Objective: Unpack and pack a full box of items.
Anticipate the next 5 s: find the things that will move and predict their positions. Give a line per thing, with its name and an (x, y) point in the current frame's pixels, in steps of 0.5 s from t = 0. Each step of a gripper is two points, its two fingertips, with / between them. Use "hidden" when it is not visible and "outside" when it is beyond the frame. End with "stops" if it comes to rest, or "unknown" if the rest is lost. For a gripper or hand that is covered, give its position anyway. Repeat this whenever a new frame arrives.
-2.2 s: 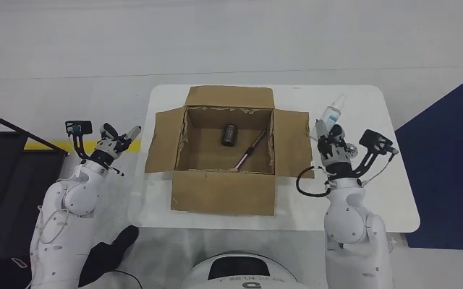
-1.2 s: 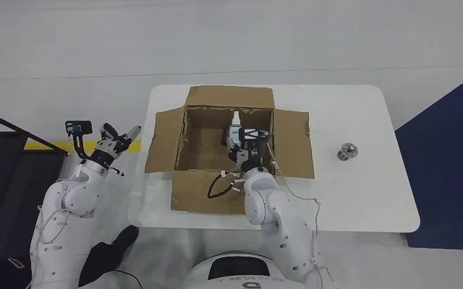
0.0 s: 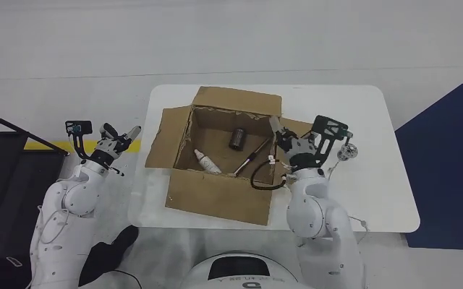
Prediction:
white spray bottle: (208, 163) (215, 159) (222, 154) (226, 152) stops
silver metal flanged part: (347, 152) (346, 151) (346, 151) (345, 150) (339, 147) (306, 149) (274, 150) (247, 150) (247, 143) (249, 140) (250, 140)
robot's right gripper: (267, 115)/(307, 127) (354, 128)/(374, 164) (348, 133)/(364, 158) (348, 142)/(356, 153) (354, 132)/(361, 143) (323, 112)/(327, 120) (255, 129)/(266, 131) (243, 143)/(256, 143) (245, 134)/(258, 136) (233, 131)/(266, 135) (280, 112)/(314, 130)

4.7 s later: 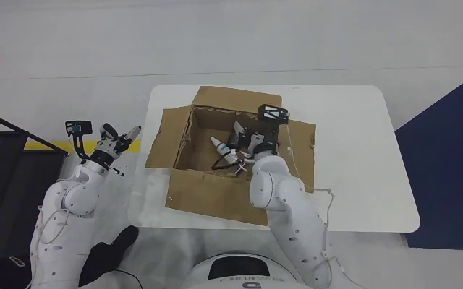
robot's left gripper: (110, 126)/(140, 128) (110, 126)/(140, 128) (110, 126)/(140, 128) (110, 126)/(140, 128) (110, 126)/(140, 128) (95, 129)/(131, 126) (117, 134)/(154, 141) (129, 137)/(163, 146) (132, 131)/(163, 143) (147, 127)/(180, 147) (152, 129)/(186, 146)
robot's right gripper: (232, 122)/(274, 130) (314, 117)/(336, 142) (309, 118)/(320, 146) (321, 114)/(312, 143) (313, 113)/(300, 137) (263, 121)/(270, 131) (242, 128)/(264, 141) (238, 130)/(264, 144) (242, 127)/(269, 143) (263, 125)/(284, 140) (282, 129)/(296, 144)

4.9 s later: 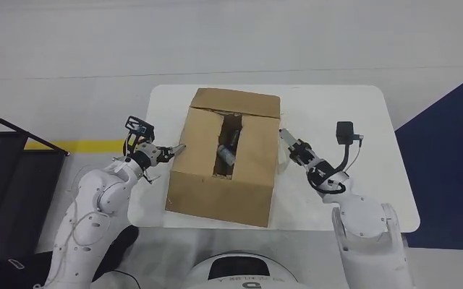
brown cardboard box: (225, 154) (225, 154) (225, 154) (225, 154) (225, 154) (225, 154) (221, 158) (219, 161) stops
robot's left gripper: (152, 129)/(185, 147) (152, 127)/(187, 145) (152, 127)/(186, 145) (147, 129)/(183, 146) (146, 127)/(182, 144) (140, 128)/(176, 142) (123, 128)/(159, 138) (127, 132)/(159, 146) (130, 135)/(161, 150) (132, 146)/(160, 172) (152, 156)/(174, 191)
robot's right gripper: (279, 129)/(294, 145) (283, 129)/(298, 144) (293, 120)/(304, 141) (293, 102)/(299, 127) (292, 78)/(293, 111) (290, 69)/(283, 101) (282, 79)/(274, 106) (279, 75)/(270, 103) (254, 104)/(263, 123) (249, 101)/(263, 122) (248, 100)/(263, 121)

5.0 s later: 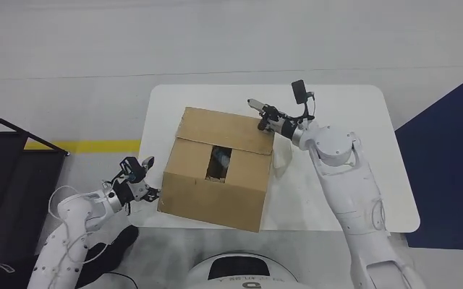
brown cardboard box: (219, 162) (221, 155) (222, 153) (226, 153) stops
robot's left gripper: (152, 156)/(174, 191) (152, 146)/(172, 180) (152, 137)/(176, 158) (166, 138)/(189, 157) (181, 136)/(203, 157) (154, 124)/(180, 138) (135, 114)/(173, 124) (156, 117)/(192, 129) (145, 110)/(181, 119) (161, 119)/(195, 131) (162, 120)/(196, 133)
robot's right gripper: (248, 100)/(263, 121) (253, 97)/(265, 120) (284, 79)/(274, 106) (281, 101)/(272, 117) (274, 104)/(271, 122) (270, 105)/(269, 123) (271, 110)/(271, 126) (272, 114)/(272, 130) (267, 113)/(269, 128) stops

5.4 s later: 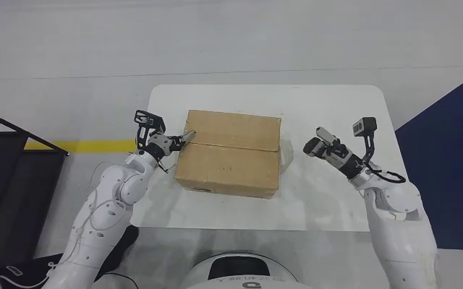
robot's right gripper: (317, 128)/(306, 141) (311, 134)/(307, 143) (300, 154)/(313, 154) (280, 182)/(307, 169) (267, 175)/(295, 163) (261, 164)/(288, 154) (266, 164)/(296, 153) (265, 159)/(292, 148) (269, 161)/(300, 149) (266, 158)/(297, 149) (266, 148)/(292, 145)

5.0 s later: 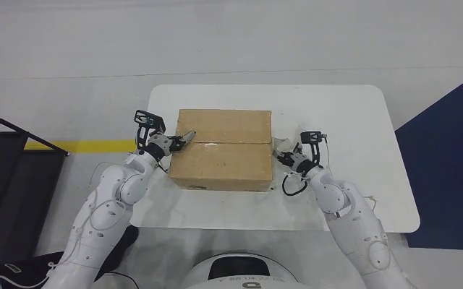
clear packing tape strip: (282, 145) (283, 138) (275, 139) (264, 140) (257, 143) (254, 145) (261, 146) (257, 146) stops
robot's right gripper: (266, 148)/(292, 145) (277, 143)/(293, 140) (267, 138)/(299, 138) (244, 143)/(284, 139) (208, 144)/(254, 133) (219, 153)/(265, 135) (254, 155)/(295, 143) (226, 151)/(264, 141) (195, 158)/(238, 142) (207, 145)/(253, 131) (216, 150)/(259, 140)

